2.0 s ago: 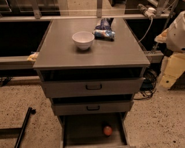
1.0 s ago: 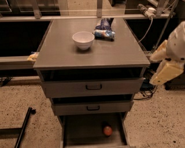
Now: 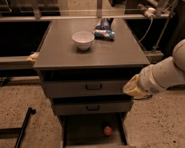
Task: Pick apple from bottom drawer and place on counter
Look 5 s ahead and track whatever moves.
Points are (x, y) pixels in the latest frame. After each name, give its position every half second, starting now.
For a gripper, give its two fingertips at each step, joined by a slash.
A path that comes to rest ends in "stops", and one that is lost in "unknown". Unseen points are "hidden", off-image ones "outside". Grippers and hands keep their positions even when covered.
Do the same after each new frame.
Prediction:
robot gripper: (123, 89)/(124, 92) (122, 95)/(122, 97) (116, 111)/(117, 114) (109, 123)/(109, 126) (105, 128)/(106, 131) (107, 130)/(107, 133) (112, 135)/(112, 137) (112, 134)/(112, 136) (111, 132)/(111, 135) (110, 131)/(110, 133) (109, 127)/(109, 135)

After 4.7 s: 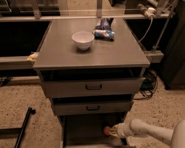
red apple: (108, 131) (108, 131) (108, 131) (108, 131) (108, 131) (108, 131) (108, 130) (109, 130) (110, 132) (115, 129) (117, 127)
robot gripper: (110, 130)/(110, 133) (109, 125)/(109, 136) (109, 119)/(109, 139) (109, 116)/(108, 140) (108, 118)/(107, 139) (106, 120)/(105, 138) (106, 122)/(105, 136) (106, 124)/(106, 136) (107, 126)/(107, 138) (111, 123)/(112, 135) (113, 120)/(113, 133)

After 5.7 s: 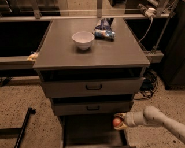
red apple: (117, 122) (117, 111) (119, 94) (120, 91) (121, 79) (120, 67) (120, 64) (121, 54) (120, 48) (120, 46) (120, 46)
robot gripper: (114, 116)/(114, 128) (113, 103)/(113, 117) (115, 86)/(114, 100) (116, 83)/(115, 98) (116, 70)/(115, 86) (115, 58)/(114, 75) (115, 55)/(113, 72) (116, 45)/(114, 61) (117, 39)/(114, 54) (117, 37)/(114, 51) (117, 37)/(114, 51)

